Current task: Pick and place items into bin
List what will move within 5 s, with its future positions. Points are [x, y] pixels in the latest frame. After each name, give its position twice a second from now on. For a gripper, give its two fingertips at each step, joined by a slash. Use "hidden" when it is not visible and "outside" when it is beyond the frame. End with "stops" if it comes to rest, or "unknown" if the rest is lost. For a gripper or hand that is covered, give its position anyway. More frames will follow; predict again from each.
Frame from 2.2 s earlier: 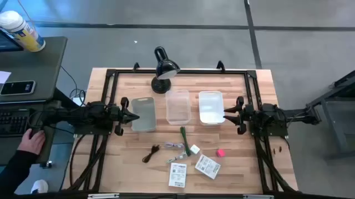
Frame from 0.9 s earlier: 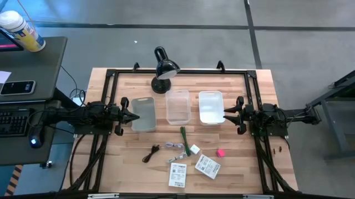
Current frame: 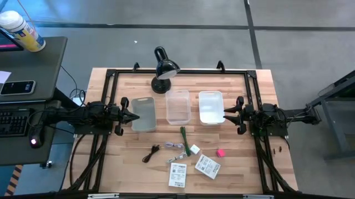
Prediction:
robot's left gripper: [140, 118]/[140, 118] [139, 118]/[139, 118] [138, 114]/[138, 114] [135, 114]/[135, 114] [133, 124]/[133, 124] [152, 133]/[152, 133] [175, 157]/[175, 157] [160, 159]/[160, 159] [148, 159]/[148, 159] [147, 160]/[148, 167] [147, 154]/[150, 164]
robot's right gripper: [223, 116]/[223, 111] [223, 116]/[223, 111] [229, 109]/[227, 106] [235, 97]/[233, 95] [227, 99]/[225, 98] [223, 110]/[221, 108] [230, 116]/[226, 114] [231, 119]/[227, 116] [228, 115]/[225, 112] [238, 115]/[232, 111] [227, 116]/[225, 109]

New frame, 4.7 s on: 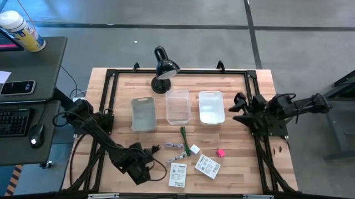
black bundled cable: [151, 154] [151, 154] [151, 154] [151, 154] [152, 154] [155, 150] [143, 130] [139, 111] hidden [144, 109] [144, 110]
robot's left gripper: [146, 159]/[149, 168] [148, 151]/[152, 160] [151, 148]/[154, 157] [153, 150]/[155, 156] [154, 154]/[155, 155] [159, 151]/[159, 151] [148, 128]/[148, 129] [139, 105]/[139, 106] [144, 109]/[144, 110] [145, 106]/[145, 107] [144, 105]/[145, 105]
robot's right gripper: [232, 117]/[228, 110] [224, 117]/[222, 110] [223, 118]/[221, 111] [221, 118]/[219, 112] [220, 119]/[219, 112] [220, 119]/[219, 113] [220, 119]/[219, 113] [219, 112]/[219, 106] stops

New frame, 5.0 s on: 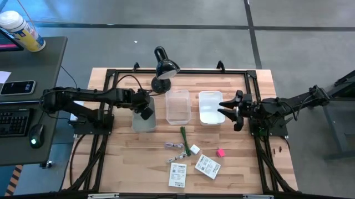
robot's left gripper: [144, 105]/[145, 105] [143, 104]/[146, 109] [157, 109]/[157, 114] [169, 127]/[167, 134] [175, 140]/[173, 146] [176, 144]/[174, 150] [178, 144]/[176, 150] [178, 143]/[177, 149] [177, 144]/[176, 149] [175, 146]/[175, 147] [179, 148]/[179, 149]
robot's right gripper: [218, 109]/[219, 104] [218, 108]/[219, 103] [218, 109]/[219, 104] [218, 110]/[219, 105] [218, 112]/[219, 107] [218, 117]/[218, 112] [218, 116]/[218, 111] [218, 115]/[219, 110] stops

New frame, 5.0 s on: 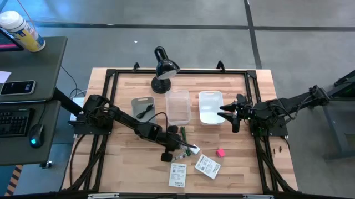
lavender bundled cable: [177, 146] [187, 145] [185, 134] [170, 121] [152, 114] [147, 111] [145, 109] stops
robot's left gripper: [179, 148]/[179, 149] [189, 146]/[189, 147] [183, 135]/[183, 136] [164, 117]/[164, 118] [147, 105]/[148, 106] [143, 108]/[143, 109] [144, 106]/[145, 106] [144, 105]/[144, 106] [142, 103]/[145, 107] [159, 111]/[159, 116] [172, 128]/[170, 132]

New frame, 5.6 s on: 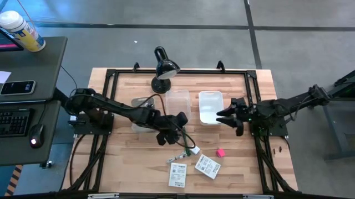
robot's left gripper: [185, 132]/[182, 135] [183, 133]/[180, 135] [184, 138]/[179, 139] [185, 137]/[181, 138] [188, 139]/[184, 140] [188, 141]/[184, 141] [190, 141]/[185, 142] [190, 140]/[186, 140] [189, 141]/[186, 141] [187, 141]/[187, 141] [182, 142]/[182, 142]
robot's right gripper: [217, 119]/[216, 114] [232, 118]/[231, 115] [237, 112]/[235, 108] stops

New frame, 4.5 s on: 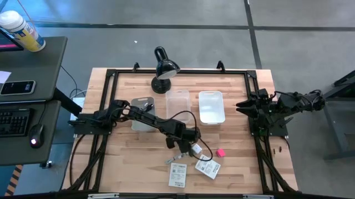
green bundled cable: [185, 141] [184, 142] [182, 143] [183, 142] [184, 140] [176, 126] [161, 114] [151, 108] [143, 109] stops
robot's left gripper: [187, 141]/[187, 141] [182, 142]/[182, 142] [176, 146]/[175, 147] [176, 146]/[176, 146] [179, 141]/[179, 141] [172, 125]/[172, 125] [153, 108]/[153, 108] [146, 108]/[146, 109] [140, 112]/[140, 112] [141, 112]/[141, 112] [140, 111]/[143, 112]

